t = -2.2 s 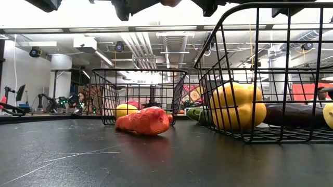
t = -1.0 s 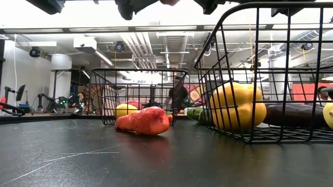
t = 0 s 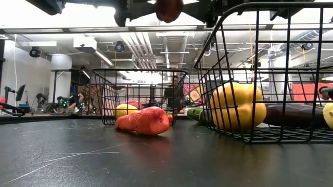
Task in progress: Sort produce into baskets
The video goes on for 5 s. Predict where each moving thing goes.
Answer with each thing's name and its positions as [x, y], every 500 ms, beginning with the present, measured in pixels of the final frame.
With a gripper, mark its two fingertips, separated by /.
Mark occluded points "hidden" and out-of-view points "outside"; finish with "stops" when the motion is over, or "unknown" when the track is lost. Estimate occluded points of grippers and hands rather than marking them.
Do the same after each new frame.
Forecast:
dark red apple: [169, 7] [160, 21] [152, 41] [155, 69] [155, 87] [154, 96] [153, 100] [152, 107] [151, 110] stops
left gripper: [168, 0]/[166, 9] [162, 16]/[158, 24] [156, 37]/[151, 42] [153, 67]/[155, 69] [152, 85]/[156, 86] [151, 94]/[155, 95] [150, 97]/[154, 98] [149, 103]/[152, 103] [152, 83]/[154, 81] [144, 46]/[147, 43] [120, 52]/[142, 52]
right gripper: [172, 0]/[175, 8] [175, 9]/[181, 22] [175, 17]/[182, 29] [175, 20]/[182, 33] [175, 22]/[182, 35] [175, 23]/[182, 36] [175, 22]/[181, 36] [175, 22]/[181, 36] [174, 20]/[181, 35] [184, 7]/[190, 18] outside

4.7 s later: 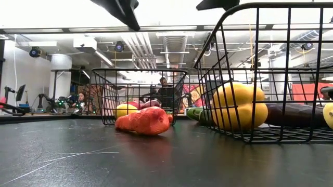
orange carrot: [144, 122] [144, 122] [144, 122] [139, 122] [149, 71] [134, 2] [142, 1] [143, 2] [143, 2] [158, 1] [232, 13]
left gripper: [137, 31]/[140, 29] [109, 66]/[143, 66] [124, 135]/[147, 124] [125, 135]/[137, 125] [139, 84]/[143, 73] outside outside outside outside outside [139, 10]/[141, 5]

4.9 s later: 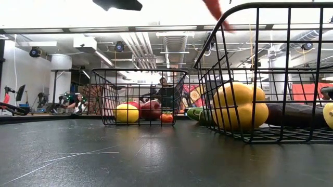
orange carrot: [211, 3] [290, 42] [313, 79] [304, 109] [301, 117] stops
left gripper: [140, 10]/[143, 6] [135, 7]/[137, 3] [131, 9]/[133, 5] [129, 12]/[131, 8] [62, 19]/[66, 13] [9, 24]/[14, 17] outside outside outside outside outside
right gripper: outside [281, 44]/[274, 46] [310, 86]/[300, 85] [314, 90]/[295, 91] [297, 70]/[279, 79] [282, 53]/[267, 67] [280, 51]/[265, 65] [280, 51]/[266, 65] [282, 50]/[267, 65] [283, 50]/[267, 65] [279, 48]/[266, 61]

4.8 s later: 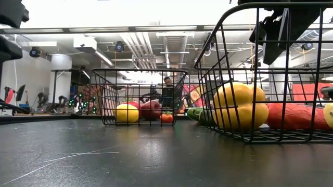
bright red apple: hidden hidden hidden [139, 56] [147, 80] [151, 97] [150, 102] [150, 105] [150, 109] stops
left gripper: outside outside outside [133, 58]/[142, 53] [142, 82]/[149, 78] [146, 99]/[153, 96] [145, 104]/[152, 101] [145, 106]/[152, 102] [144, 106]/[152, 102] [145, 90]/[153, 86] [142, 57]/[148, 53]
right gripper: [283, 50]/[267, 65] [273, 45]/[262, 54] [263, 40]/[257, 42] [256, 38]/[253, 35] [254, 38]/[251, 36] [253, 38]/[250, 36] [253, 38]/[249, 36] [252, 39]/[248, 36] [251, 39]/[247, 36] [248, 38]/[244, 35] [238, 42]/[234, 36]

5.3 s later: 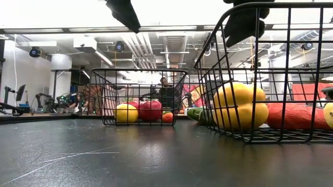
left gripper: [136, 33]/[140, 28] [118, 24]/[122, 15] [103, 17]/[108, 5] outside outside outside outside outside outside outside outside
right gripper: [228, 47]/[224, 38] [230, 57]/[225, 50] [232, 73]/[227, 68] [234, 94]/[230, 91] [239, 103]/[234, 100] [237, 109]/[232, 106] [235, 114]/[230, 111] [234, 115]/[229, 112] [234, 110]/[229, 107] [229, 91]/[225, 89] [228, 98]/[222, 95]

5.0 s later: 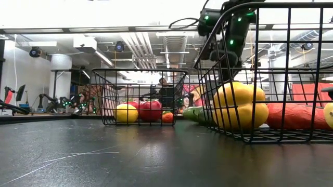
green cucumber: [210, 115] [209, 115] [209, 115] [208, 115] [209, 110] [214, 83] [232, 53] [265, 49] [298, 45] [307, 62] [308, 86]
right gripper: [228, 97]/[223, 94] [225, 110]/[219, 107] [222, 117]/[216, 114] [220, 122]/[216, 118] [221, 116]/[217, 113] [227, 89]/[223, 87] [247, 57]/[243, 54] [285, 53]/[280, 52] [323, 49]/[318, 50] [332, 65]/[329, 66] [332, 89]/[331, 88]

